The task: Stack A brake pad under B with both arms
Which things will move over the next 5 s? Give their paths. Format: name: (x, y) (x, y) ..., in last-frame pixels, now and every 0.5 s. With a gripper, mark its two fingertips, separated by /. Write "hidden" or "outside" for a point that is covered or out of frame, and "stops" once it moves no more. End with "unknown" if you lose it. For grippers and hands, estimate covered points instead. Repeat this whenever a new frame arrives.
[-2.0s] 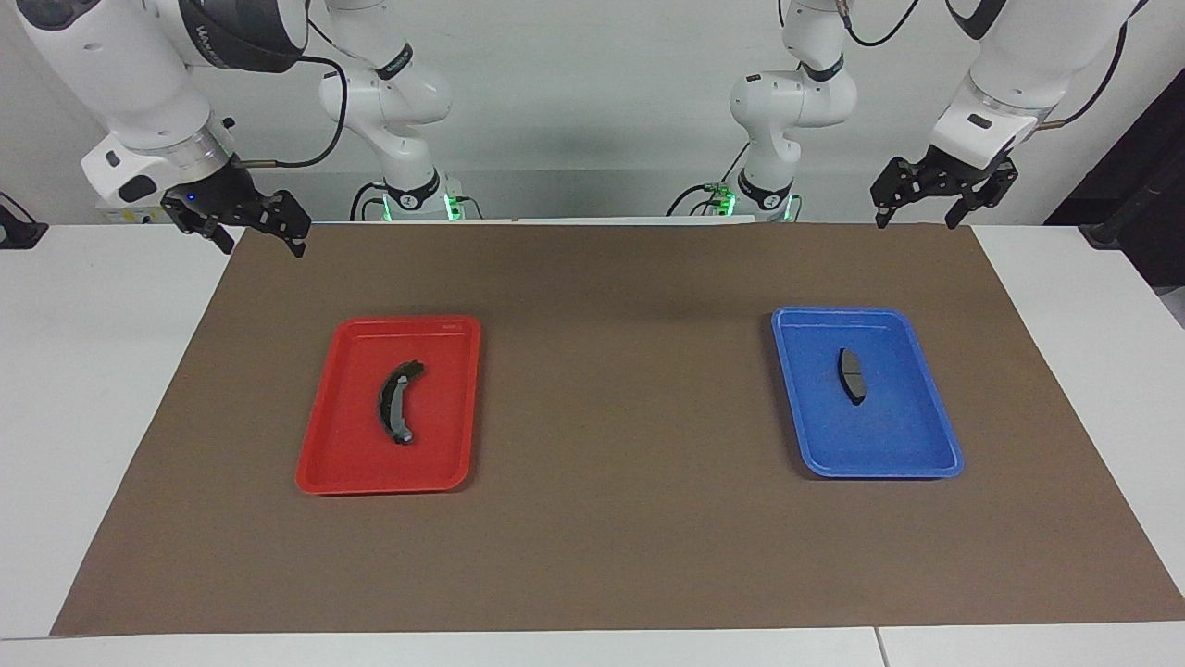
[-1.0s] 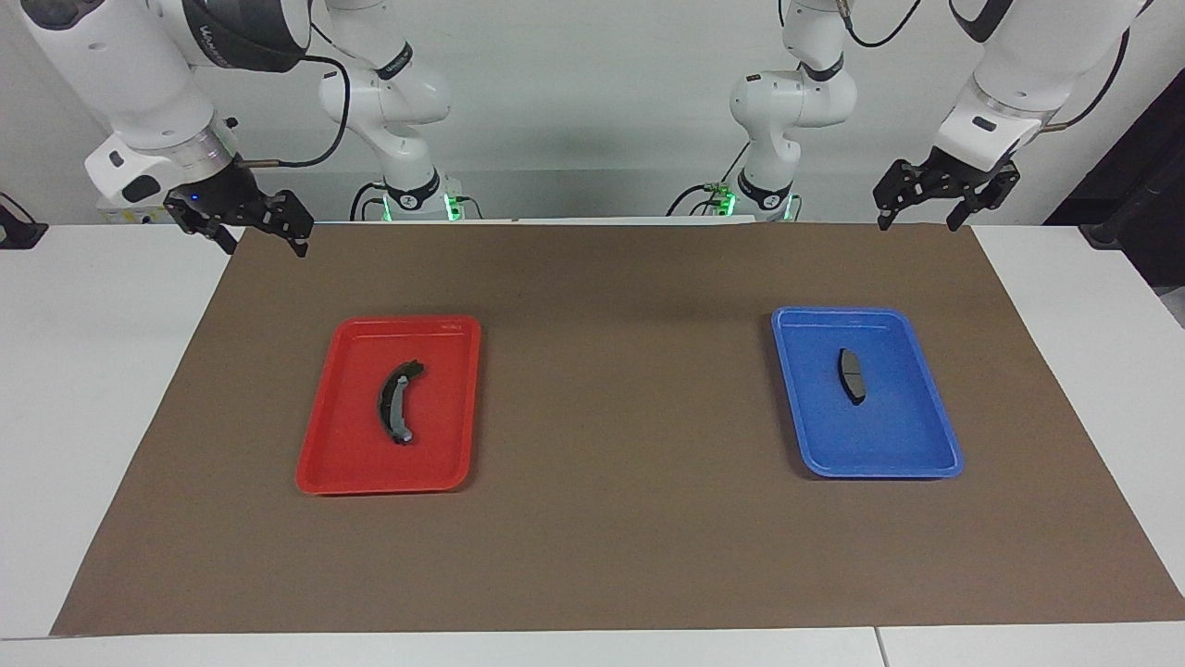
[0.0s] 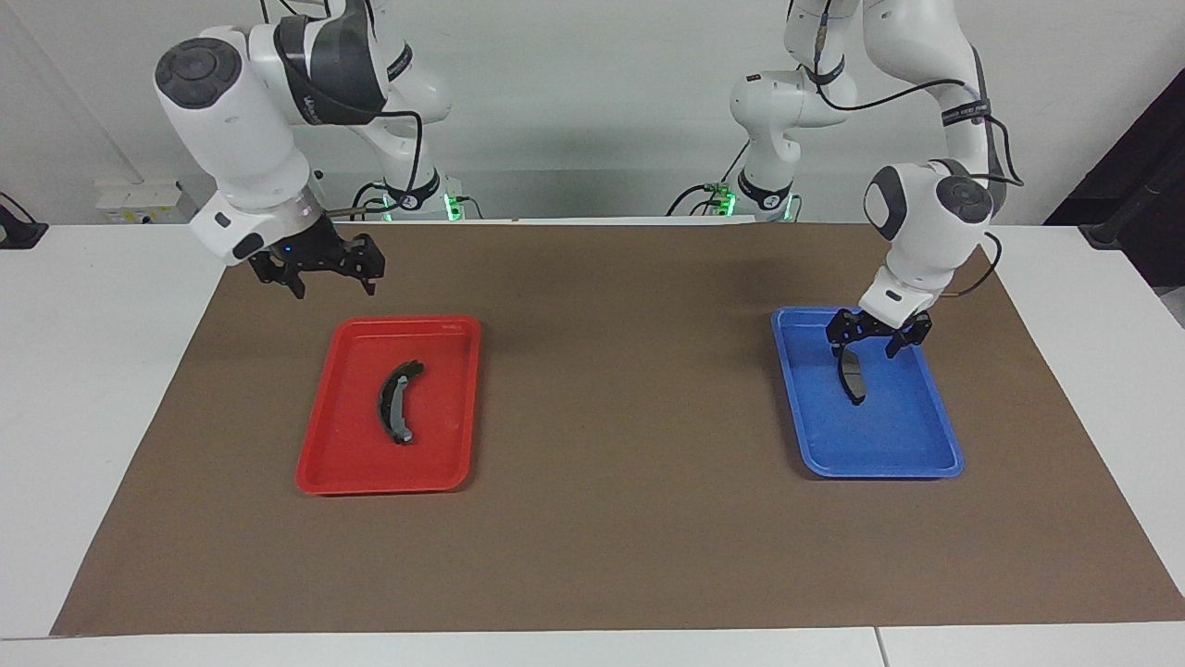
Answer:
small flat brake pad: (852, 374) (852, 374) (852, 374) (854, 377) (865, 382) (822, 381) (695, 356) (621, 362) (577, 384) (580, 391) (581, 393)
robot's left gripper: (840, 354)/(890, 354) (825, 367)/(872, 367) (827, 370)/(861, 371) (837, 371)/(857, 371) (856, 374)/(877, 374) (806, 369)/(829, 371) (676, 343)/(699, 345) (604, 358)/(626, 358) (562, 381)/(583, 381) (566, 388)/(586, 388) (574, 388)/(623, 381)
robot's right gripper: (302, 292)/(367, 289) (338, 350)/(396, 346) (361, 372)/(415, 367) (369, 384)/(420, 379) (365, 395)/(416, 389) (370, 396)/(414, 391) (374, 397)/(410, 393) (374, 399)/(406, 394) (379, 399)/(402, 395) (375, 399)/(397, 396) (365, 391)/(388, 388)

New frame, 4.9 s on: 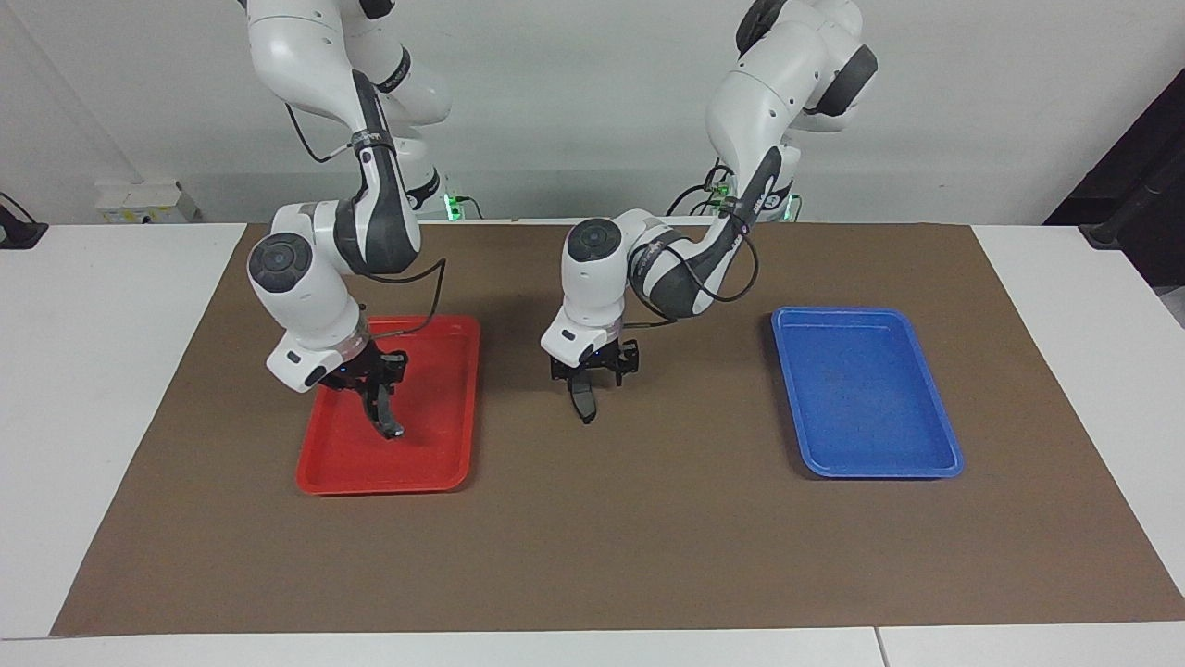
long curved brake pad: (381, 396) (399, 388) (504, 369) (581, 374) (583, 379) stops
robot's left gripper: (571, 390)/(614, 386) (610, 358)/(665, 350) (754, 304)/(817, 299) (867, 258)/(932, 256) (880, 255)/(944, 254) (875, 245)/(941, 246) (871, 251)/(935, 251) stops
robot's right gripper: (366, 393)/(389, 390) (382, 382)/(406, 379) (486, 361)/(509, 359) (561, 367)/(583, 366) (567, 384)/(589, 382) (565, 386)/(586, 383) (563, 386)/(584, 383) (563, 387)/(584, 384) (561, 387)/(582, 384) (553, 386)/(590, 380) (495, 360)/(550, 357)

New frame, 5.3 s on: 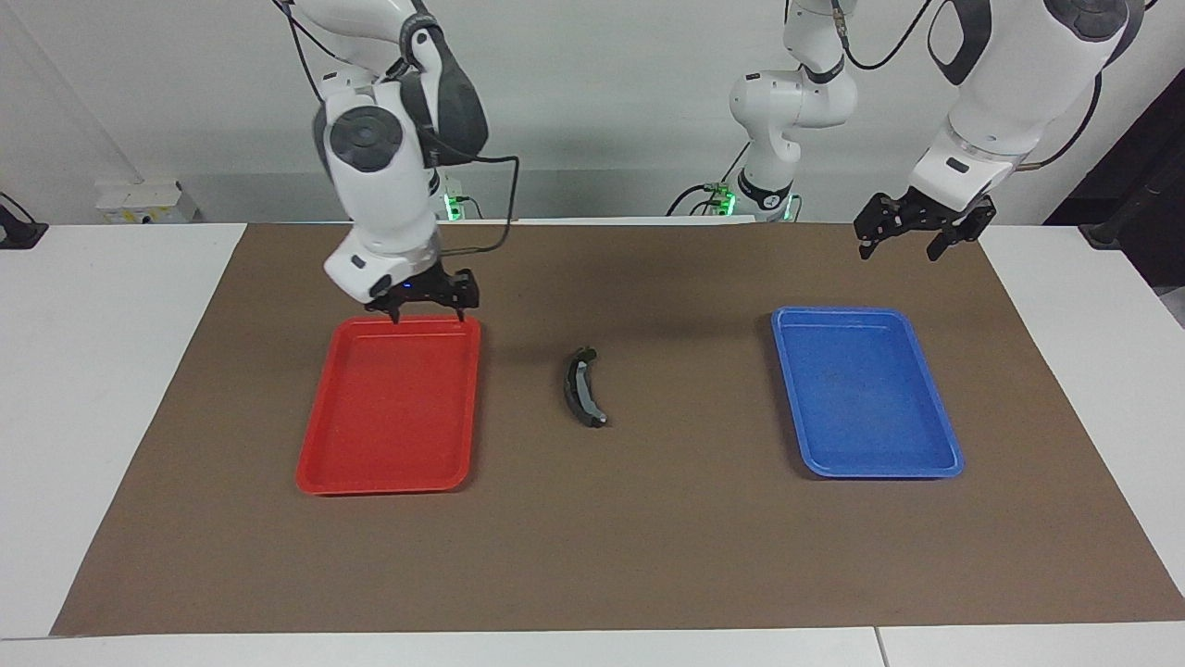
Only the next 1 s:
robot's right gripper: (401, 321)/(461, 319) (278, 254)/(343, 258) (252, 254)/(316, 261)

